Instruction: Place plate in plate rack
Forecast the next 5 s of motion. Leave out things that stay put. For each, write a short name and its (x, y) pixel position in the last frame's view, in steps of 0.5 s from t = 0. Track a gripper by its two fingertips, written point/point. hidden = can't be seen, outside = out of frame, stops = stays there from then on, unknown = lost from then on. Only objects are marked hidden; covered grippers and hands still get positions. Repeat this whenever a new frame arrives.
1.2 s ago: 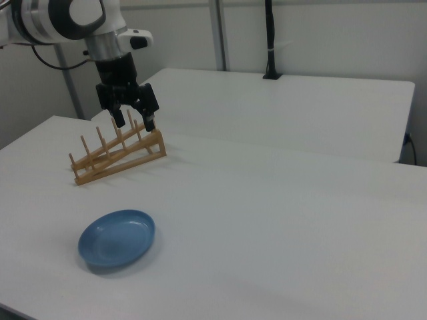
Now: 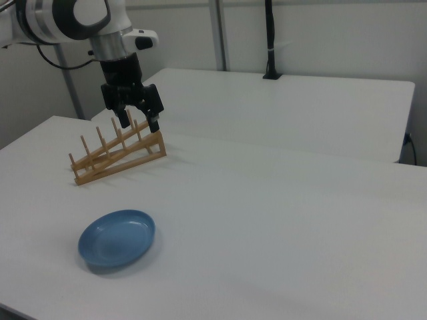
blue plate: (117, 239) (117, 239) (117, 239) (117, 239) (117, 239) (117, 238) (117, 233) (110, 184) (102, 134) (97, 96) (101, 100)
gripper: (155, 131)/(129, 128) (155, 131)/(129, 128) (155, 135)/(125, 132) (160, 170)/(127, 169) (162, 218)/(139, 218) (159, 235)/(144, 236) (155, 230)/(152, 230) (153, 167)/(152, 167) (123, 117)/(121, 118) (110, 85)/(109, 85) (116, 92)/(116, 92)

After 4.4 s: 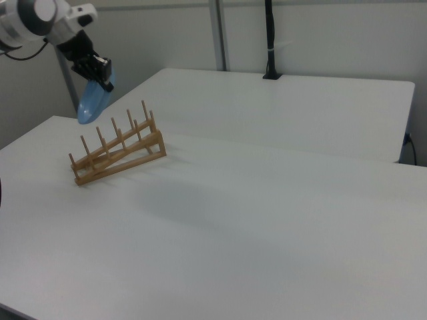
blue plate: (96, 95) (100, 99) (104, 104) (107, 106) (104, 106) (101, 105) (102, 103) (103, 102) (109, 115) (110, 125) (111, 132)
gripper: (113, 91)/(111, 91) (115, 90)/(114, 90) (120, 94)/(119, 94) (111, 104)/(110, 104) (110, 109)/(110, 110) (108, 100)/(107, 101) (107, 95)/(106, 96) (117, 89)/(116, 90) (124, 100)/(123, 101) (129, 105)/(122, 110) (127, 85)/(107, 98)

